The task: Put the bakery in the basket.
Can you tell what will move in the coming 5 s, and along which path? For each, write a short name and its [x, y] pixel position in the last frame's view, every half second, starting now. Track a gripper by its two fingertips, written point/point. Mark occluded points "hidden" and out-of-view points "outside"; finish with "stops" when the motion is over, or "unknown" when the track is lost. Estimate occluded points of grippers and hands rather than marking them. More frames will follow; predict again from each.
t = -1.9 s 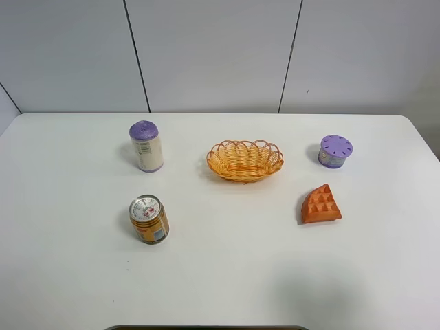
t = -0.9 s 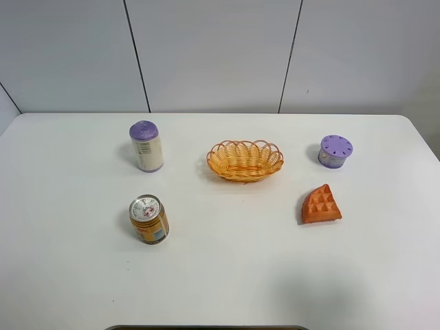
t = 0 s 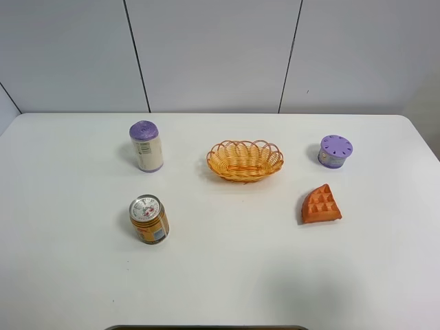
black robot gripper: outside outside [408, 158]/[439, 168] [364, 161]/[420, 170] [337, 173]/[392, 183] [314, 189]/[364, 197] [308, 195]/[356, 202] [306, 202]/[352, 209] [305, 203]/[351, 209] [308, 203]/[347, 208] [309, 203]/[346, 208]

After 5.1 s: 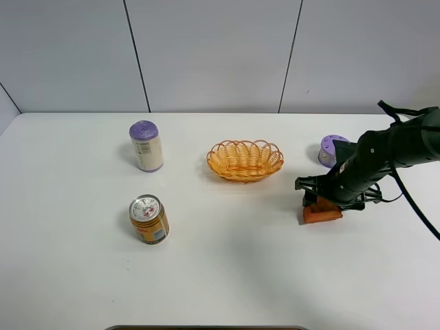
orange waffle wedge: [322, 206] [321, 187] [320, 168] [314, 143] [287, 102] [252, 114] [247, 140] [246, 155] stops
black robot gripper: [309, 203]/[346, 208] [308, 184]/[347, 190] [308, 165]/[348, 172] [302, 141]/[344, 148] [276, 102]/[318, 110] [241, 114]/[280, 119] [235, 140]/[273, 143] [235, 154]/[271, 156] [235, 155]/[271, 157] [230, 154]/[276, 158] [228, 151]/[278, 156]

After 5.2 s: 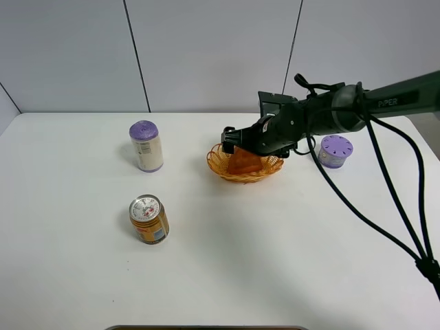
black robot gripper: [228, 150]/[278, 155] [220, 133]/[276, 139] [263, 97]/[327, 101] [306, 61]/[379, 62] [329, 43]/[406, 43] outside outside outside outside outside outside

